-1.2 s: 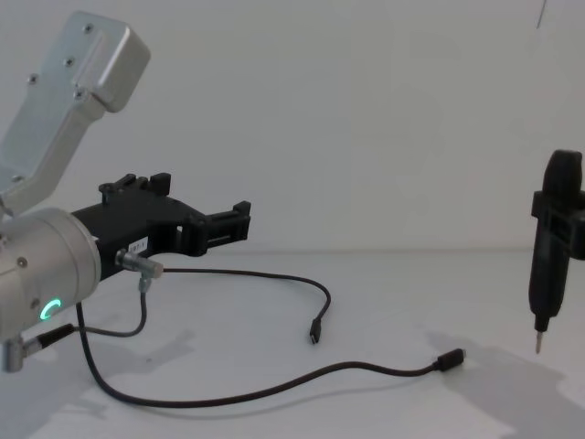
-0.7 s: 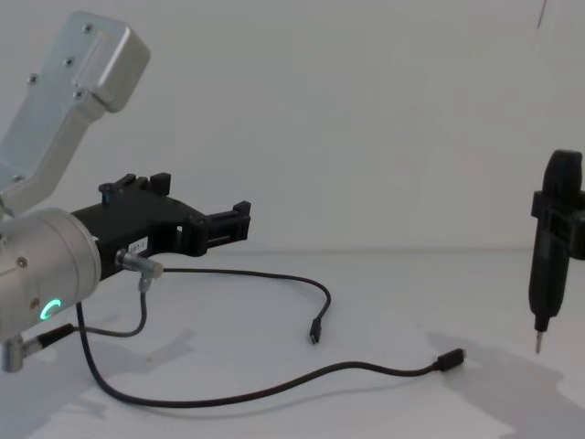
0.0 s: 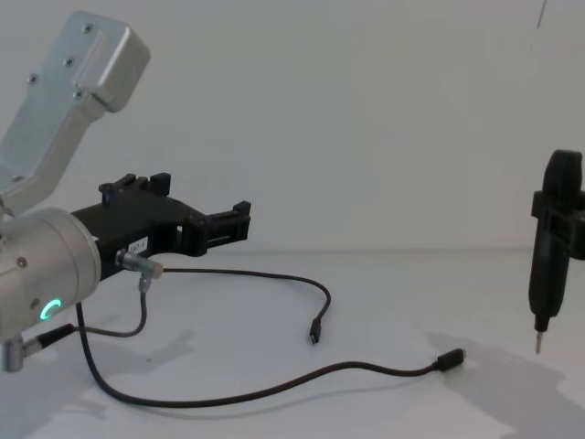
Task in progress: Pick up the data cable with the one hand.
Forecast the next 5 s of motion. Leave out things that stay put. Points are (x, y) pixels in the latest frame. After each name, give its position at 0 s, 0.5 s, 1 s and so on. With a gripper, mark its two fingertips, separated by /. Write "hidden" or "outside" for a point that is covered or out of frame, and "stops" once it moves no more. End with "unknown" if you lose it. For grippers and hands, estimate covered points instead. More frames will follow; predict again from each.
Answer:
left gripper: (163, 183)/(244, 212) (160, 184)/(241, 214) (158, 192)/(234, 224) (175, 203)/(242, 241) (218, 231)/(275, 274) (250, 257)/(305, 301) (272, 272)/(326, 317) (292, 286)/(345, 334) (305, 301)/(357, 351) (314, 318)/(364, 368) (321, 332)/(366, 375)

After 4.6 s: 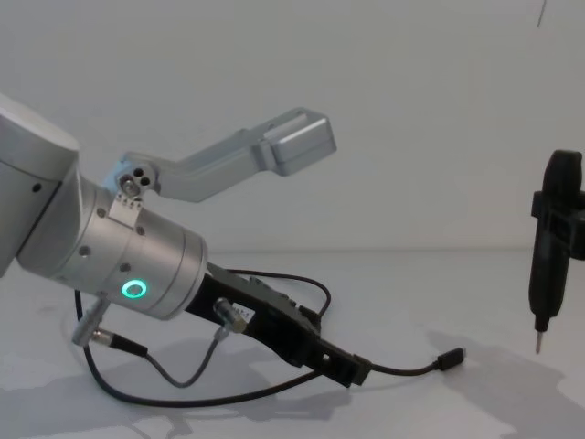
black data cable: (245, 342) (244, 341) (241, 338) (236, 335) (234, 327) (231, 319) (229, 315) stops
black voltage tester pen: (554, 245) (554, 245) (554, 245) (555, 244) (560, 189) (557, 143) (540, 139) (506, 149) (478, 155) (469, 167) (467, 175)
left gripper: (316, 322)/(366, 371) (322, 334)/(366, 376) (331, 346)/(358, 372) (339, 354)/(348, 364) (334, 338)/(339, 344) (323, 318)/(328, 325) (315, 307)/(320, 313) (313, 302)/(318, 309) stops
right gripper: (537, 205)/(567, 201) (537, 205)/(567, 201) (537, 205)/(567, 201) (538, 204)/(567, 200) (546, 148)/(574, 147) (546, 100)/(573, 101) (531, 96)/(555, 99) (497, 107)/(520, 110) (469, 114)/(491, 117) (461, 128)/(483, 131) (458, 135)/(480, 138)

